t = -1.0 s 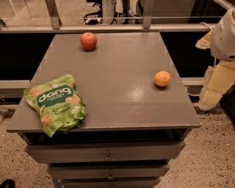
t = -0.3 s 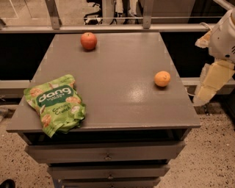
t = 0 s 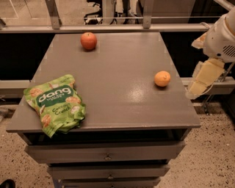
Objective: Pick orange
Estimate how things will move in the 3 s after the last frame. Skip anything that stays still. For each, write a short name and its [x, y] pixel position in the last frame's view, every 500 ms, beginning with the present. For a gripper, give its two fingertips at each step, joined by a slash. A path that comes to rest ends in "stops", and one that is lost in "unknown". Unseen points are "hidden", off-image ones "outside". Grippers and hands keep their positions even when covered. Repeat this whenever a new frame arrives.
orange: [162, 79] [162, 79] [162, 79] [162, 79] [162, 79] [162, 76] [163, 69]
robot gripper: [190, 97]/[193, 44] [177, 92]/[187, 49] [169, 93]/[180, 55] [163, 93]/[175, 57] [157, 93]/[169, 63] [156, 84]/[162, 67] [156, 74]/[160, 61]

